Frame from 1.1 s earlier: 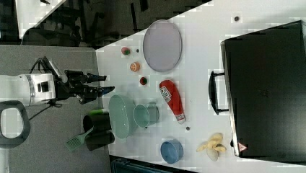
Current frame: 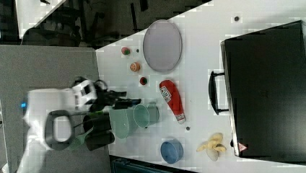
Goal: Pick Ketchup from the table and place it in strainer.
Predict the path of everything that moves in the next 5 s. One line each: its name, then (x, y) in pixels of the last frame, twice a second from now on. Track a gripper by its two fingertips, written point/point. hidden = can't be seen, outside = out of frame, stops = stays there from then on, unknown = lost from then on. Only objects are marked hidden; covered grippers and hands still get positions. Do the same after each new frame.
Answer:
red ketchup bottle: (173, 100) (173, 100) (173, 100) (166, 99) (156, 98) (145, 97) (133, 100) (120, 107) (107, 114) (114, 115) (122, 116)
black two-finger gripper: (127, 94)/(141, 101) (147, 92)/(156, 95) (164, 93)/(170, 95) (163, 96)/(169, 97) (153, 96)/(160, 97) (143, 96)/(150, 96) (132, 100)/(139, 100) (118, 108)/(126, 108) (105, 117)/(112, 116) (110, 117)/(116, 117) (115, 118)/(120, 117)

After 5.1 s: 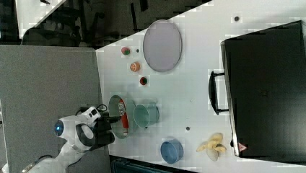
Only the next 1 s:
black two-finger gripper: (116, 118)/(121, 118) (113, 107)/(121, 114) (110, 97)/(121, 111)

